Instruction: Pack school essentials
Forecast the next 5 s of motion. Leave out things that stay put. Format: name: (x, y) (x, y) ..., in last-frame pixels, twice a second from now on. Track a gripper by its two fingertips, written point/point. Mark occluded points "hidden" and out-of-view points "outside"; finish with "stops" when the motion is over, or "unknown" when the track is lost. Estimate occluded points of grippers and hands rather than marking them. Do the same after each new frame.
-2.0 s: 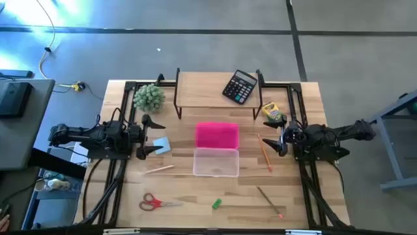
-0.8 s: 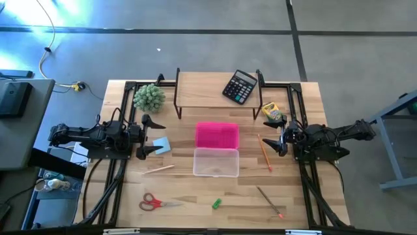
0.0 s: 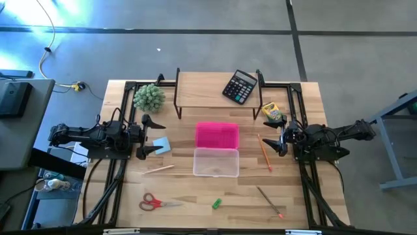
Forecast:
robot's right gripper: (262, 139)/(263, 124) (262, 139)/(263, 124) (262, 136)/(263, 122) (263, 135)/(264, 121) (270, 125)/(273, 118) (264, 138)/(272, 134) (260, 148)/(272, 144) (259, 152)/(267, 151) (263, 155)/(267, 154) (265, 156)/(266, 155) (263, 155)/(264, 155)

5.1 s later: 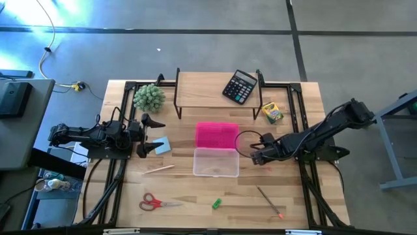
orange pencil: (262, 153) (236, 144) (216, 153) (214, 163) (215, 164) stops
robot's left gripper: (165, 126)/(164, 143) (165, 126)/(164, 143) (165, 126)/(164, 143) (165, 126)/(164, 143) (165, 126)/(164, 143) (165, 126)/(164, 143) (162, 122)/(160, 139) (164, 124)/(164, 141) (167, 137)/(166, 154) (162, 155)/(161, 172) (158, 160)/(159, 177)
robot's right gripper: (260, 154)/(260, 154) (233, 144)/(233, 144) (218, 157)/(218, 157) (218, 166)/(218, 165) (219, 167)/(220, 166) (219, 168)/(221, 163) (221, 151)/(224, 145) (234, 139)/(237, 133) (244, 140)/(248, 135) stops

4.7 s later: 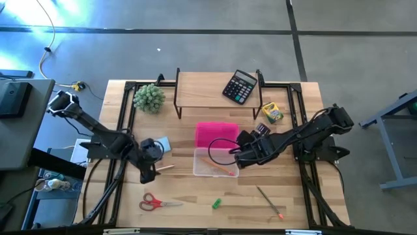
pale pink pencil: (159, 169) (159, 169) (159, 169) (159, 169) (159, 171) (161, 173) (164, 175) (165, 176) (165, 176) (165, 176) (173, 172)
robot's left gripper: (160, 158)/(160, 174) (157, 162)/(159, 178) (157, 165)/(158, 177) (158, 168)/(158, 176) (158, 172)/(158, 174) (160, 175)/(160, 176) (167, 175)/(167, 175) (167, 175)/(167, 177) (171, 175)/(170, 182) (170, 174)/(170, 177) (171, 176)/(171, 177)

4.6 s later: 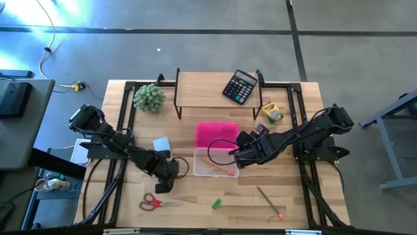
pale pink pencil: (165, 176) (175, 171) (185, 167) (195, 163) (194, 184) (194, 197) stops
robot's left gripper: (169, 174)/(169, 177) (172, 177)/(172, 177) (179, 174)/(179, 175) (201, 162)/(201, 162) (205, 162)/(205, 162) (194, 167)/(193, 171) (193, 176)/(192, 185) (198, 182)/(196, 192) (202, 189)/(201, 198) (203, 193)/(203, 202) (201, 193)/(200, 201)
robot's right gripper: (242, 143)/(246, 138) (242, 143)/(246, 138) (242, 143)/(246, 138) (243, 137)/(247, 133) (246, 134)/(251, 129) stops

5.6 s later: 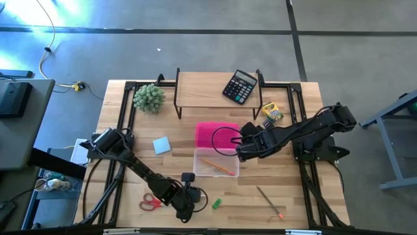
robot's left gripper: (195, 196)/(195, 196) (198, 196)/(198, 196) (202, 192)/(202, 192) (205, 200)/(203, 207) (205, 199)/(203, 207) (203, 198)/(202, 203) (203, 200)/(202, 201) (204, 193)/(204, 193) (200, 193)/(199, 197) (194, 186)/(192, 194) (190, 185)/(188, 192)
robot's right gripper: (246, 135)/(251, 131) (246, 136)/(251, 132) (246, 136)/(251, 132) (246, 136)/(251, 132) (245, 136)/(250, 132) (245, 136)/(250, 132) (245, 137)/(250, 133) (245, 137)/(250, 133) (246, 142)/(250, 138) (250, 156)/(254, 152) (262, 181)/(266, 176)

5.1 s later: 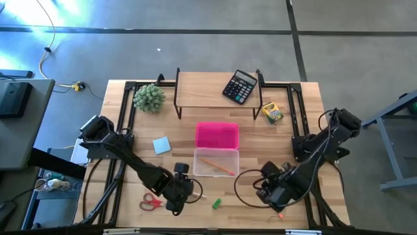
dark pencil with orange eraser: (270, 202) (270, 202) (270, 202) (269, 203) (268, 204) (264, 202) (244, 194) (224, 180) (219, 171) (216, 166) hidden
robot's left gripper: (190, 185)/(188, 192) (190, 185)/(188, 192) (190, 185)/(188, 192) (191, 185)/(189, 192) (190, 186)/(189, 193) (186, 183)/(184, 190) (179, 176)/(178, 183) (171, 171)/(170, 177) (164, 170)/(164, 176) (165, 168)/(165, 174) (163, 169)/(162, 178)
robot's right gripper: (264, 185)/(269, 180) (271, 201)/(278, 194) (271, 210)/(278, 203) (275, 213)/(279, 210) (277, 212)/(277, 212) (273, 210)/(273, 210) (251, 205)/(251, 205) (225, 179)/(225, 179) (226, 165)/(226, 165) (227, 165)/(228, 164) (226, 165)/(228, 158)

